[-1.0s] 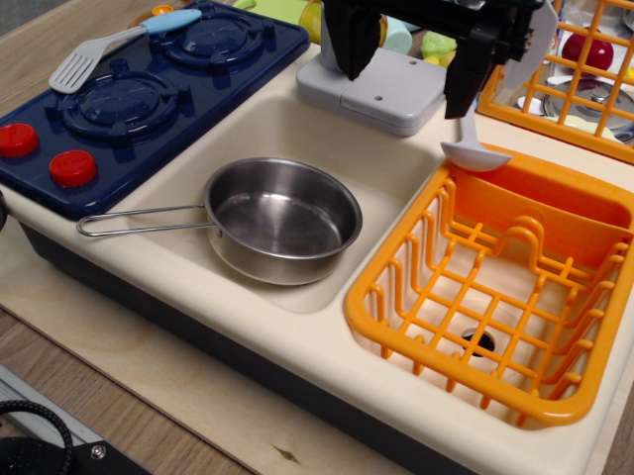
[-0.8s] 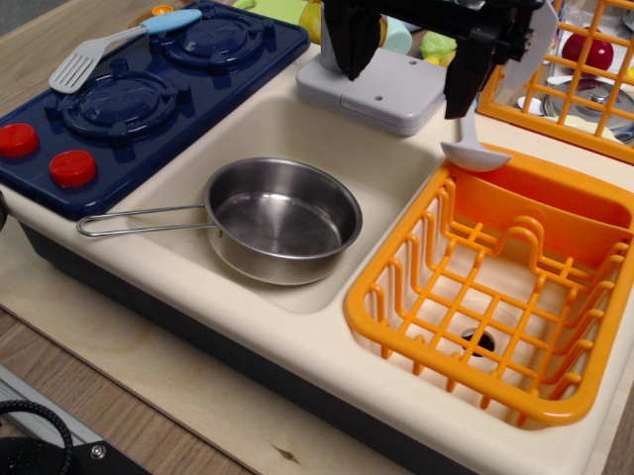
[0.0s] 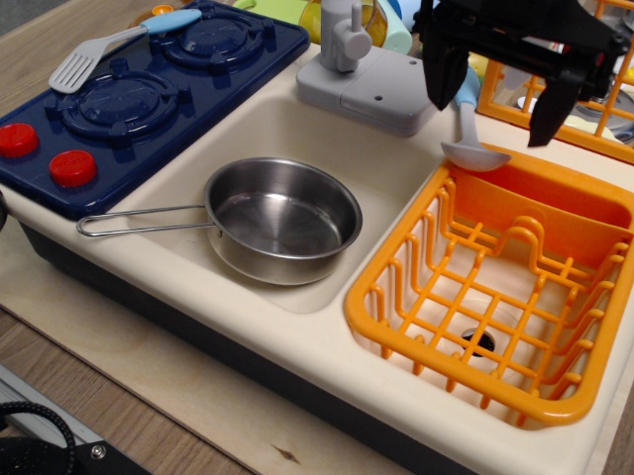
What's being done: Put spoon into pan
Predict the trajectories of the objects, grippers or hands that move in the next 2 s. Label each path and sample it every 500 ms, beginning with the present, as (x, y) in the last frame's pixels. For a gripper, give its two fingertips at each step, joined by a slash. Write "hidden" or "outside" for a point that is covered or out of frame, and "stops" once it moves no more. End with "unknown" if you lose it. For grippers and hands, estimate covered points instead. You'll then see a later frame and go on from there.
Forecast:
grey spoon with blue handle: (472, 126) (469, 124) (466, 122) (449, 104) (382, 105)
black robot gripper: (441, 110)/(536, 146) (433, 140)/(516, 170) (431, 168)/(496, 190) (404, 135)/(469, 162) (322, 127)/(364, 152)

